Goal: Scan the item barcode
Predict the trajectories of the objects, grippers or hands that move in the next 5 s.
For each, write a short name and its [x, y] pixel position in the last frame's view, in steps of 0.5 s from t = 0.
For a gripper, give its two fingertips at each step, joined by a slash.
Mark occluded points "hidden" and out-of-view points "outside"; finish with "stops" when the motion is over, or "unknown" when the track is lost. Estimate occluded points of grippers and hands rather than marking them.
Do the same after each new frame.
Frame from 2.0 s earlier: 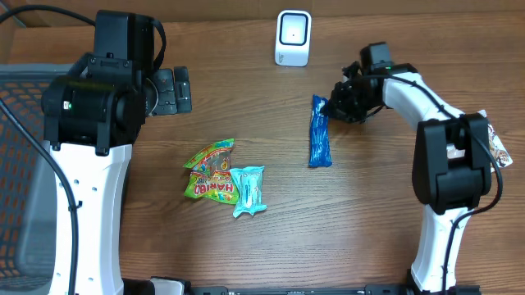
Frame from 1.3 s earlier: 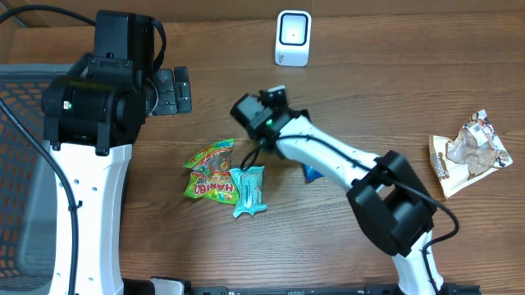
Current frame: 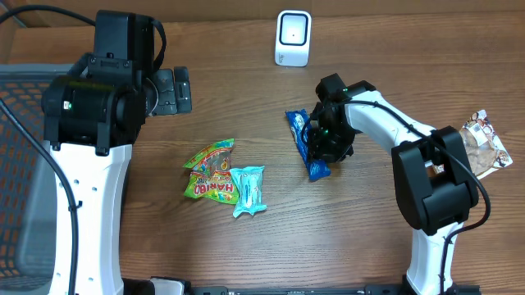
blue Oreo pack: [308, 145] [323, 124] [322, 48] [328, 82] [334, 116] [339, 143] [339, 143] [339, 143] [339, 145] [318, 135] [290, 78]
robot's right gripper: [309, 163]/[321, 163] [332, 135]/[334, 135] [339, 71]/[342, 70] [380, 105]/[382, 104] [374, 128]/[376, 128] [340, 152]/[366, 145] [330, 133]/[350, 128] [327, 142]/[344, 134] [337, 141]/[343, 138] [331, 145]/[332, 145] [281, 64]/[281, 63]

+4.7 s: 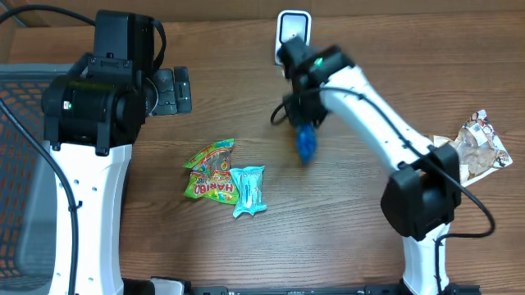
blue Oreo pack: [304, 127] [280, 46] [273, 45] [287, 43] [294, 39] [291, 44] [289, 46] [285, 44] [281, 43] [275, 46] [274, 56]
robot's right gripper: [305, 119]/[305, 119] [278, 16]/[278, 16] [269, 46]/[269, 46] [300, 33]/[300, 33] [290, 33]/[290, 33] [291, 39]/[291, 39] [289, 40]/[289, 40] [284, 42]/[284, 42] [274, 43]/[274, 43] [258, 47]/[258, 47] [267, 42]/[267, 42]

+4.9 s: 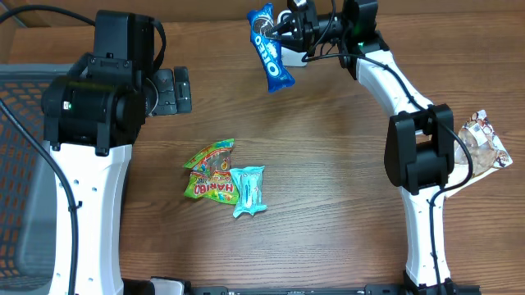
blue Oreo pack: [270, 48] [291, 90] [373, 74] [432, 123] [456, 145] [457, 148] stops
robot's right gripper: [267, 39]/[267, 39] [286, 81]/[286, 81] [368, 69]/[368, 69] [447, 115]/[447, 115] [446, 113]/[466, 134] [336, 98]/[357, 106] [254, 163]/[278, 166] [237, 184]/[249, 184] [275, 153]/[286, 155] [245, 188]/[266, 189] [257, 187]/[257, 187]

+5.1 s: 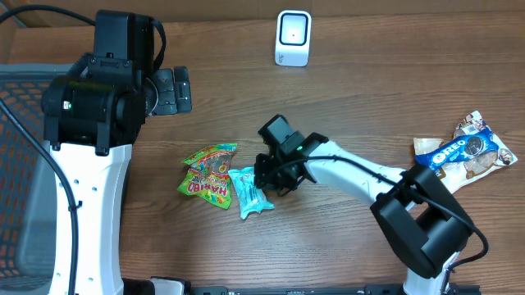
teal snack packet: [250, 192] [298, 140] [315, 125] [317, 125] [317, 125] [315, 125] [304, 118] [289, 103] [297, 96] [316, 139] [336, 153]
robot's right gripper: [259, 185]/[259, 185] [317, 120]/[318, 120] [314, 123]/[347, 134] [310, 123]/[328, 144] [321, 124]/[334, 143] [315, 129]/[327, 145] [311, 131]/[313, 132] [285, 123]/[285, 123] [309, 108]/[309, 108] [320, 143]/[320, 143] [336, 156]/[336, 156]

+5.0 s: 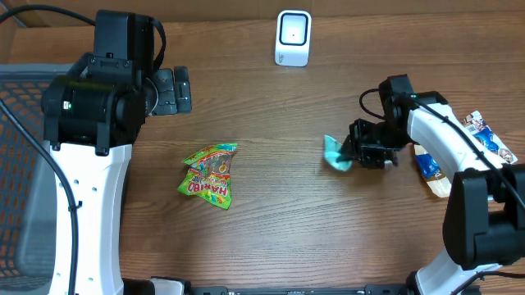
teal snack packet: [337, 154] [363, 160] [353, 132] [322, 129] [284, 153] [284, 158] [289, 150] [287, 146] [282, 157] [275, 141] [295, 147]
robot's right gripper: [338, 159]/[338, 159] [394, 174]/[394, 174] [366, 145]/[366, 145] [331, 142]/[332, 142] [278, 178]/[297, 161] [290, 175]/[315, 154] [266, 177]/[283, 149] [272, 154]/[279, 146] [256, 153]/[259, 151] [271, 133]/[273, 133] [305, 116]/[326, 123]

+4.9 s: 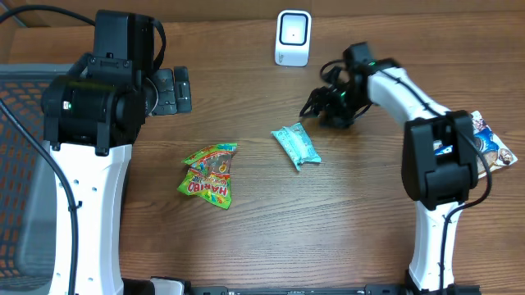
teal snack packet: [296, 146] [293, 150] [297, 143] [296, 118] [295, 109] [295, 108] [294, 114] hidden [313, 130] [310, 130] [308, 130]
robot's right gripper: [302, 116]/[320, 123] [286, 148]/[304, 149] [298, 150]/[299, 150] [298, 124]/[299, 123] [302, 117]/[303, 115] [302, 118]/[303, 115] [297, 125]/[298, 124] [337, 110]/[339, 110] [315, 133]/[335, 126] [284, 136]/[307, 127] [294, 117]/[313, 115]

